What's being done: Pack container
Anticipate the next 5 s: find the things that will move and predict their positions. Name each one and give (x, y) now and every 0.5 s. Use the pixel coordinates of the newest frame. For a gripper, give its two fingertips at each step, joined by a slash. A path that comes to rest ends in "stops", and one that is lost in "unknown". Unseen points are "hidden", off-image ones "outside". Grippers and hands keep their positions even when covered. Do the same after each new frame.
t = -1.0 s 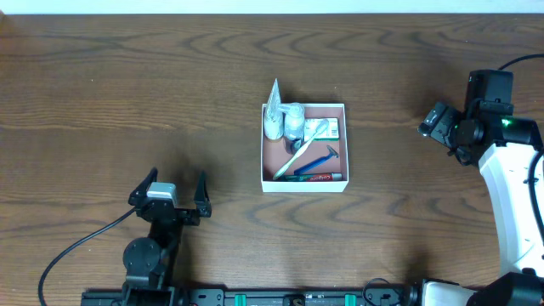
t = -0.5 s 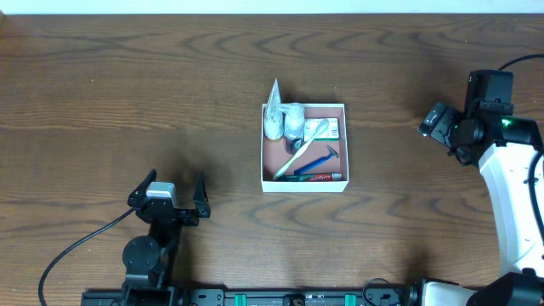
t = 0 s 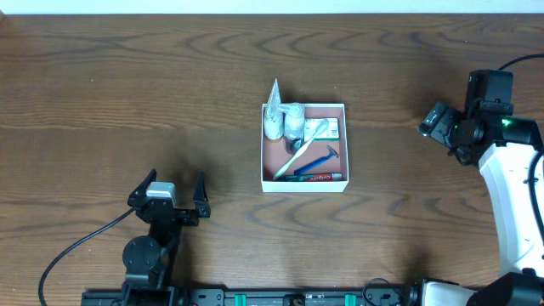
robot's right gripper: (431, 123)/(469, 148) (436, 118)/(475, 144) (444, 140)/(489, 163) (417, 141)/(457, 147) (397, 162)/(441, 161) (393, 172)/(439, 169) stops

